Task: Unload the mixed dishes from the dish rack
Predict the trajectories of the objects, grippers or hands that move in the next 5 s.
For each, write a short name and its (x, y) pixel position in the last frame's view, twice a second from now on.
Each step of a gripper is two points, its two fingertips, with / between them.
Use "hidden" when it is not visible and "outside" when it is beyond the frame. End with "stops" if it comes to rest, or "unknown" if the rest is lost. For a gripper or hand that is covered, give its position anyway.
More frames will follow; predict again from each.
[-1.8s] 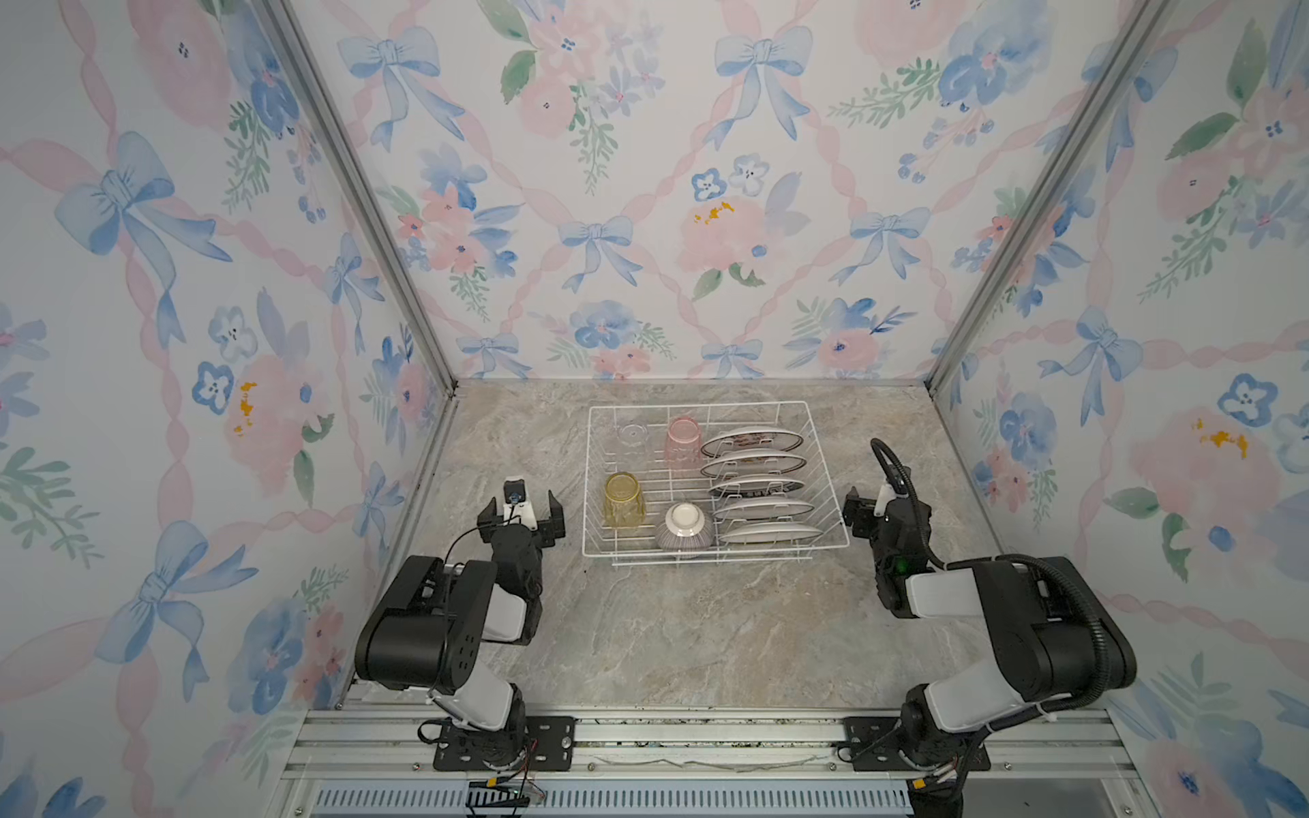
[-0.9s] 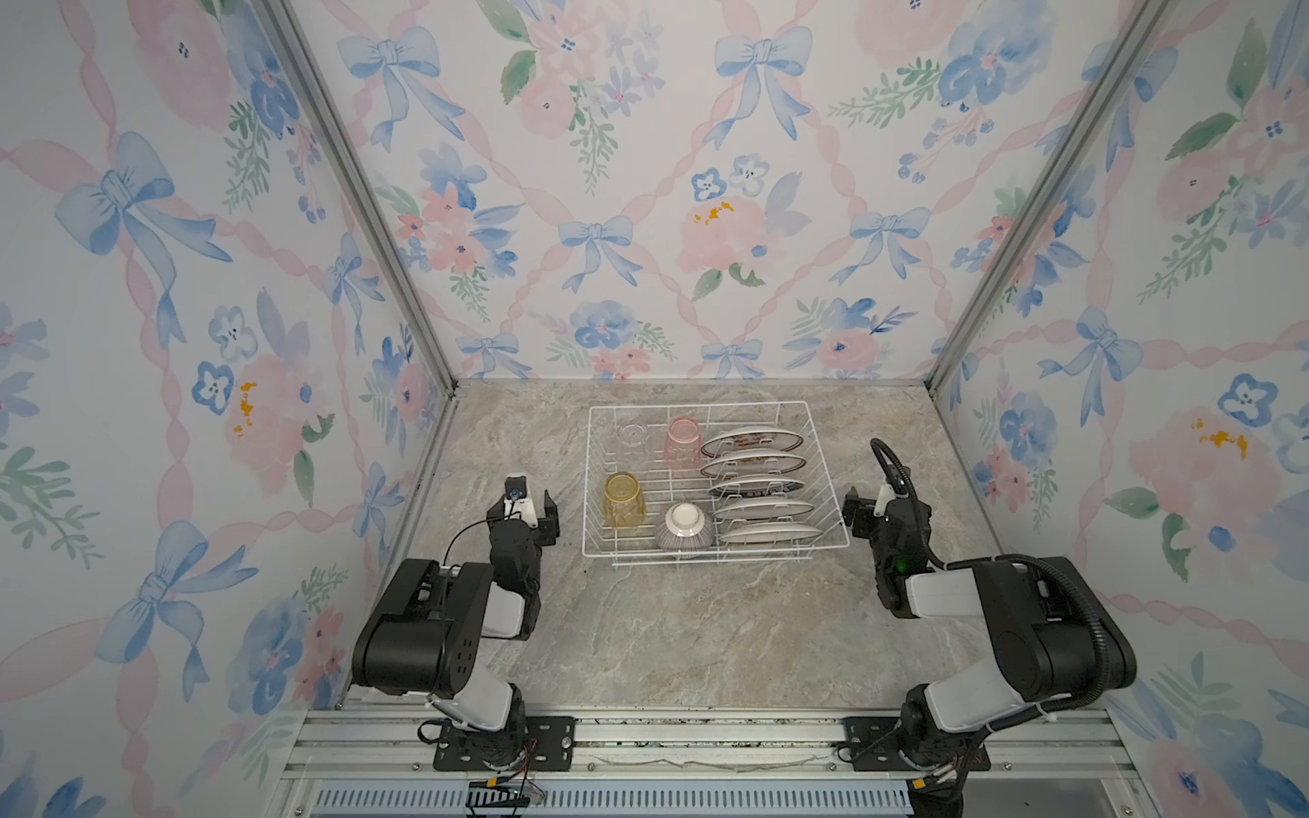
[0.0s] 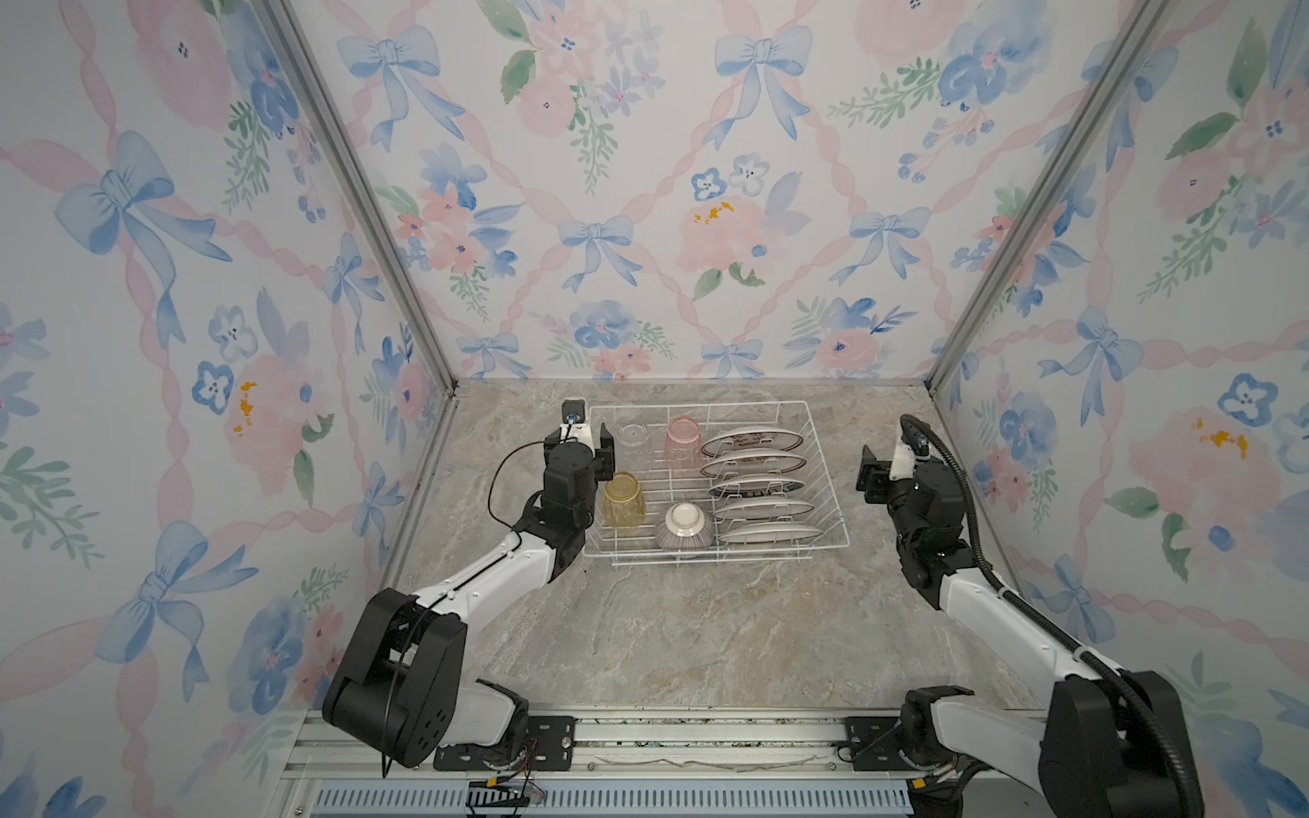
white plate with red characters: (751, 444) (751, 444) (751, 444) (751, 444) (751, 444) (751, 443) (748, 440) (742, 437) (740, 434) (748, 427) (756, 407)
white plate: (769, 532) (769, 532) (769, 532) (769, 532) (769, 532) (769, 532) (762, 532) (749, 533) stops
pale ribbed bowl: (685, 526) (685, 526) (685, 526) (685, 526) (685, 526) (685, 526) (679, 523) (669, 519) stops
robot's left gripper: (566, 426)/(602, 426) (567, 428)/(601, 427) (572, 442)/(603, 441) (571, 453)/(599, 452) (568, 455)/(595, 452) (565, 456)/(591, 453) (566, 458)/(591, 455) (566, 458)/(591, 456) (565, 467)/(584, 464) (573, 466)/(580, 465) (579, 469)/(582, 469)
robot's right gripper: (864, 450)/(909, 451) (812, 416)/(838, 402) (774, 421)/(792, 402) (766, 432)/(783, 411) (757, 439)/(771, 416) (755, 430)/(764, 412) (759, 421)/(763, 413) (758, 419)/(761, 414) (760, 420)/(761, 416) (765, 418)/(766, 415) (785, 393)/(787, 389)

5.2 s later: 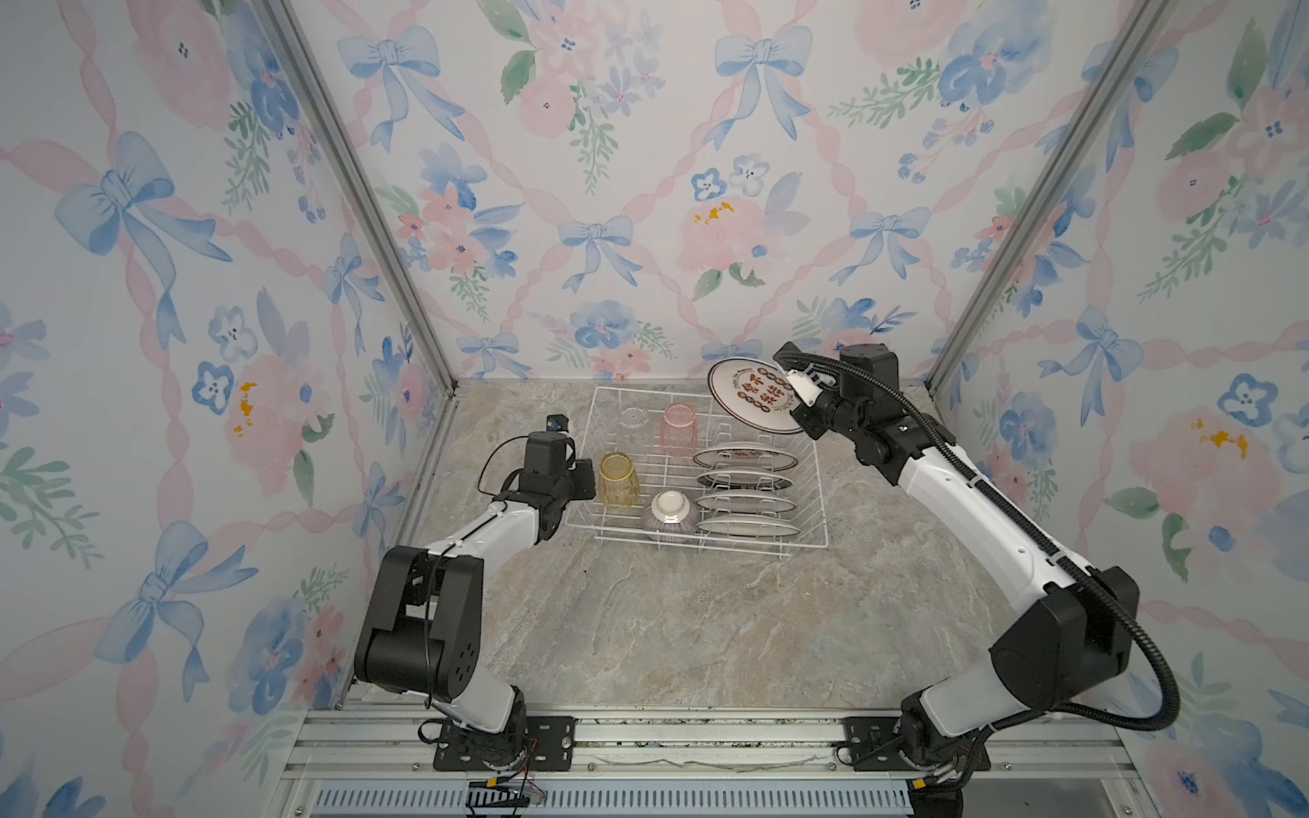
white plate with red characters: (759, 397) (799, 426) (839, 455) (853, 481) stops
robot's right gripper: (796, 386)/(799, 384) (929, 383)/(933, 383) (917, 467)/(919, 469) (883, 498)/(885, 501) (883, 504)/(888, 510) (888, 512)/(897, 522) (919, 482)/(931, 490) (806, 449)/(823, 436) (763, 459)/(774, 442) (756, 460)/(766, 442) (751, 463)/(759, 445)

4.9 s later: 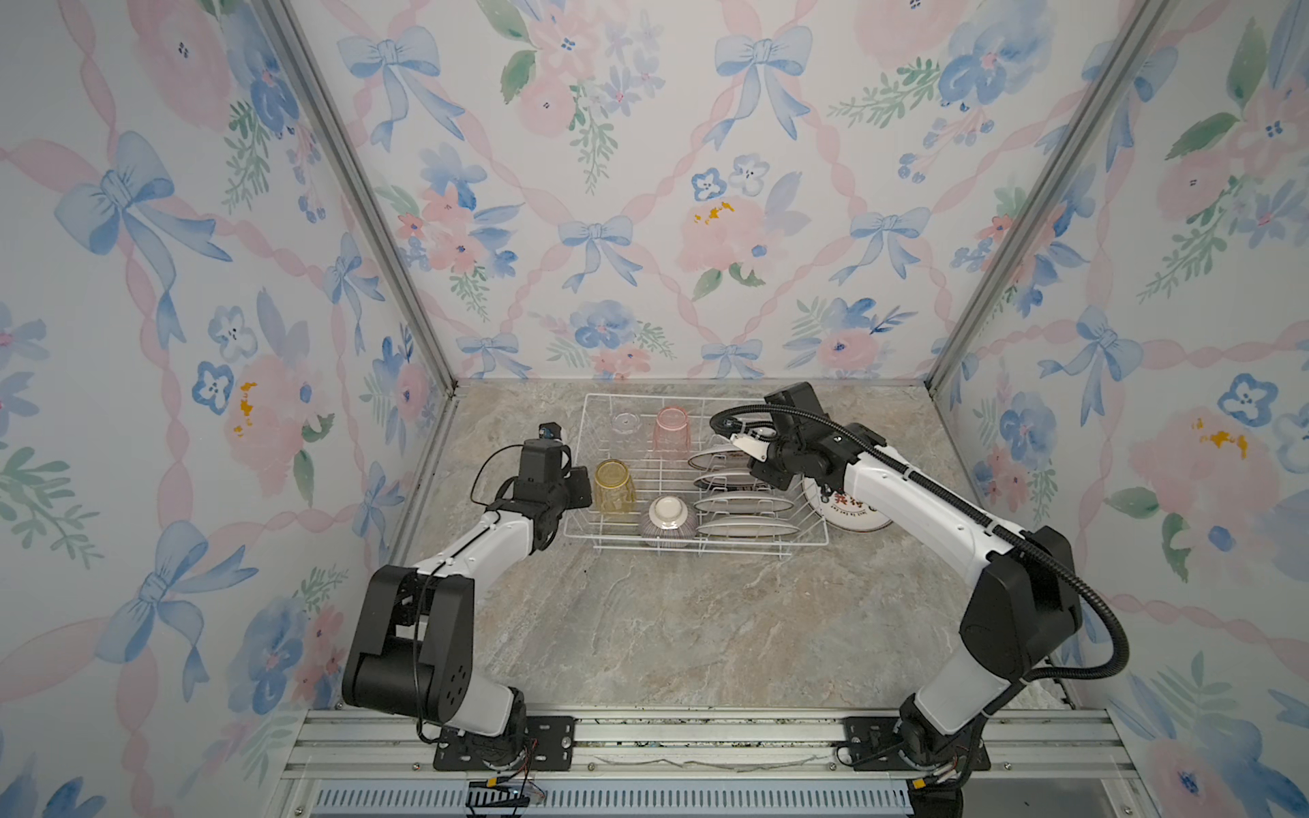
white plate with red characters: (740, 460) (739, 458) (739, 456) (738, 454) (738, 454) (740, 454) (744, 443) (740, 430) (760, 411) (822, 371) (909, 401)
robot's right gripper: (752, 463)/(760, 445) (750, 457)/(756, 444) (752, 445)/(755, 438) (757, 436)/(759, 432) (759, 435)/(760, 432) (759, 437)/(760, 434) (773, 427)/(774, 424) (787, 416)/(789, 414) (800, 410)/(802, 408) (867, 388)/(870, 388) (956, 434)/(959, 436)

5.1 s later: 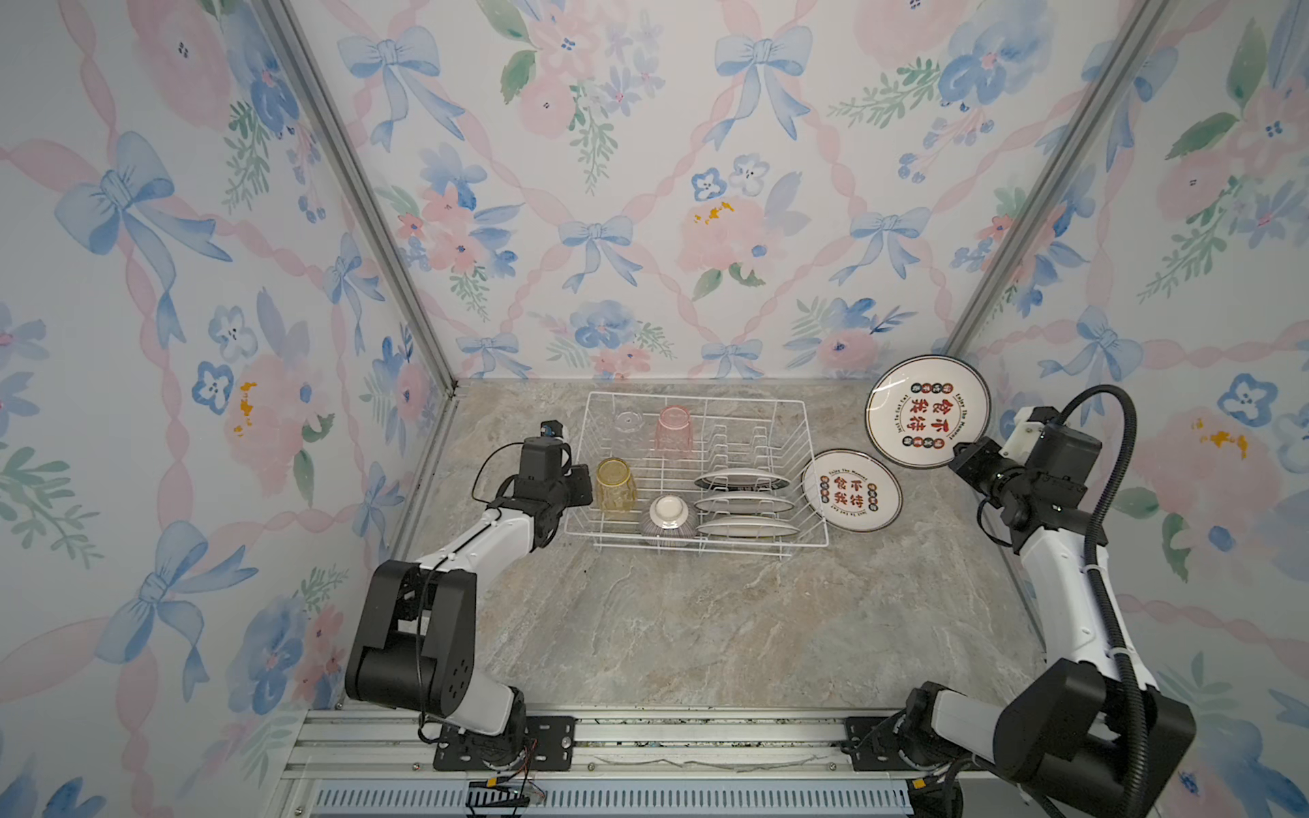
white plate with red characters: (927, 411) (892, 449) (864, 476) (852, 484) stops
robot's right gripper: (956, 446)/(958, 448) (914, 489)/(916, 491) (891, 506)/(893, 508) (880, 509)/(881, 511) (876, 509)/(879, 515) (878, 509)/(884, 521) (881, 515)/(890, 528) (886, 518)/(896, 531) (875, 462)/(887, 464) (778, 468)/(787, 459) (760, 483)/(766, 472)

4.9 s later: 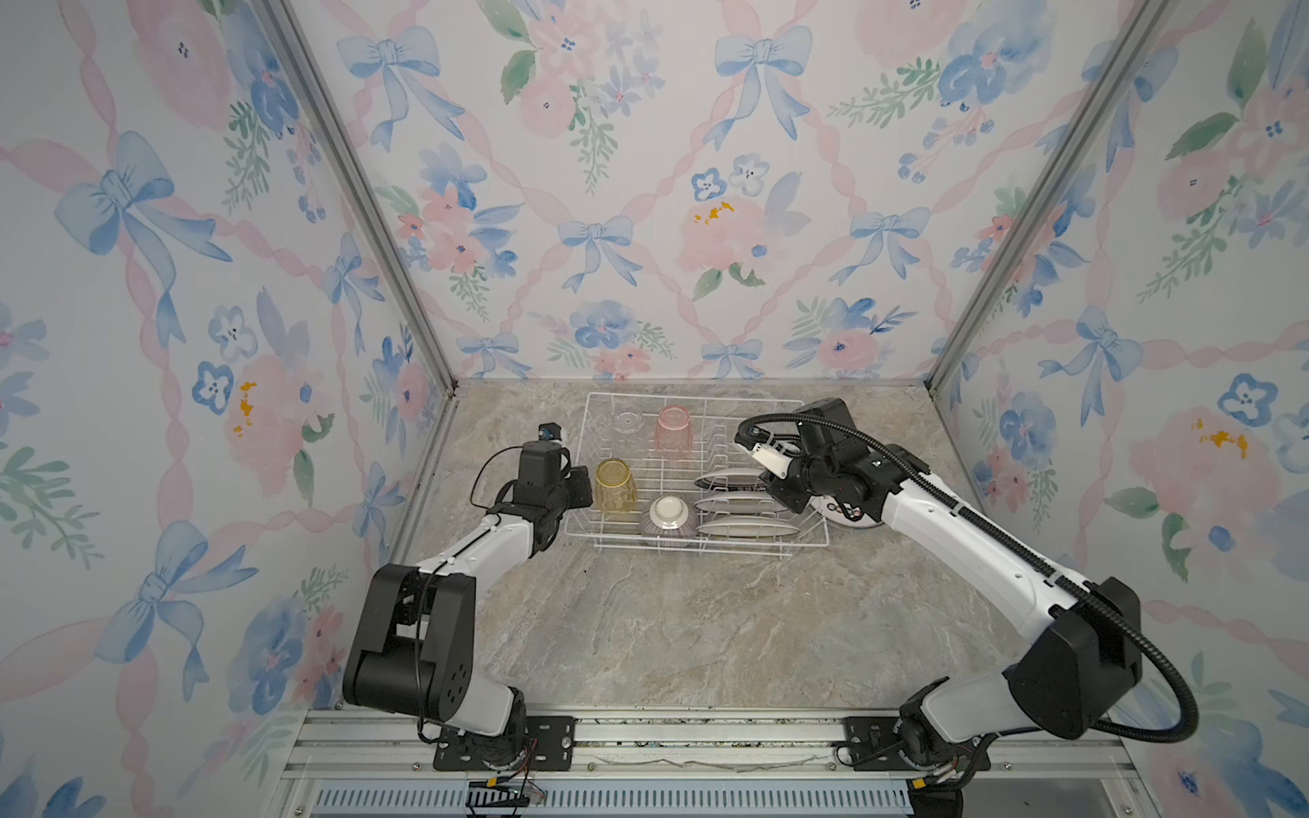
green-rimmed plate: (742, 483) (742, 483) (742, 482) (740, 481) (740, 478) (740, 476) (740, 476) (742, 464) (769, 403) (886, 386) (928, 438)
robot's right gripper: (761, 479)/(767, 469) (756, 487)/(764, 472) (748, 483)/(755, 467) (746, 476)/(750, 466) (751, 462)/(753, 457) (752, 459)/(753, 455) (754, 459)/(756, 456) (765, 448)/(767, 445) (799, 404)/(802, 402) (916, 389)/(920, 389) (951, 473)/(952, 475)

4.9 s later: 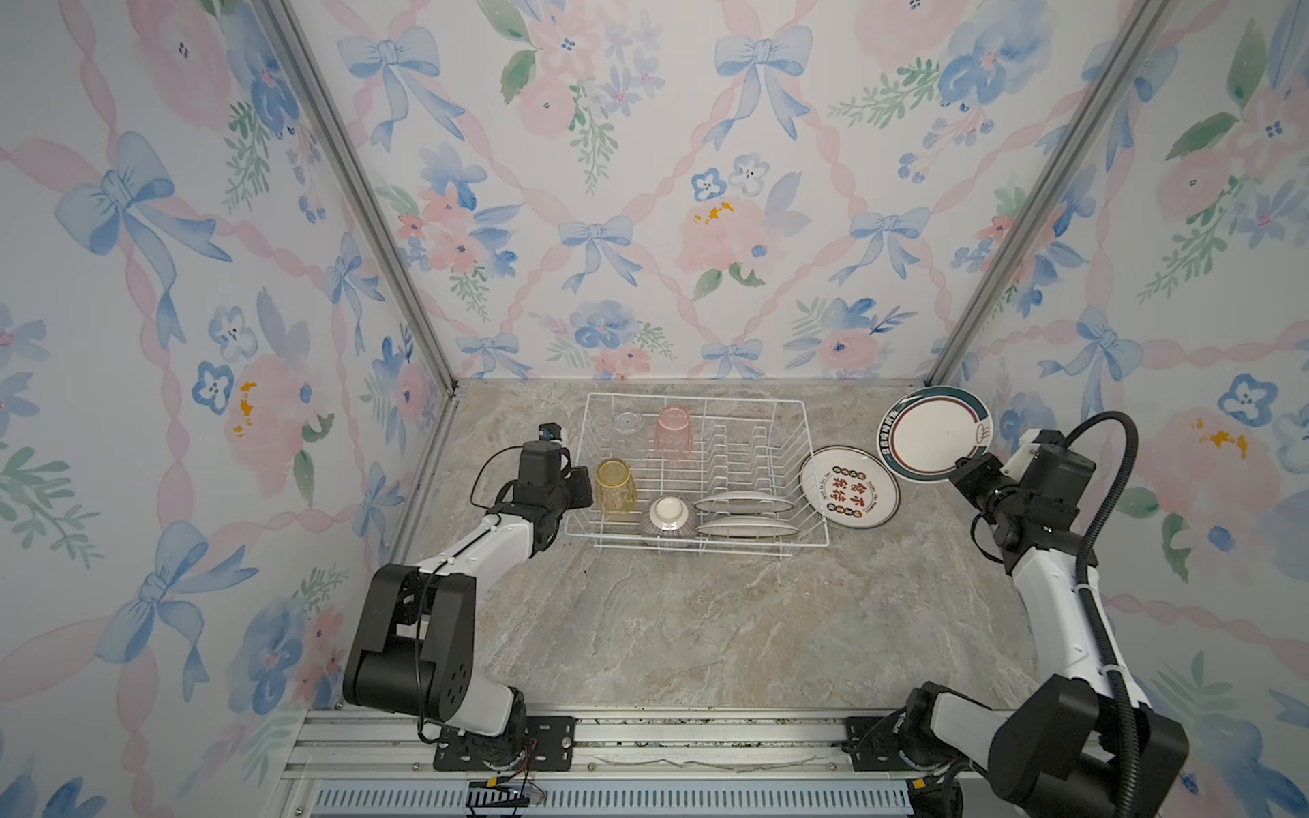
green-rimmed plate: (935, 434) (900, 456) (871, 469) (853, 478) (848, 480) (847, 481) (847, 482) (847, 483) (847, 483) hidden (847, 483)
robot's right gripper: (959, 461)/(961, 463) (923, 483)/(924, 485) (886, 497)/(887, 499) (875, 499)/(876, 501) (871, 502)/(873, 506) (868, 502)/(874, 513) (872, 502)/(883, 517) (886, 485)/(898, 495) (822, 465)/(837, 458) (749, 496)/(759, 479) (753, 503)/(760, 485)

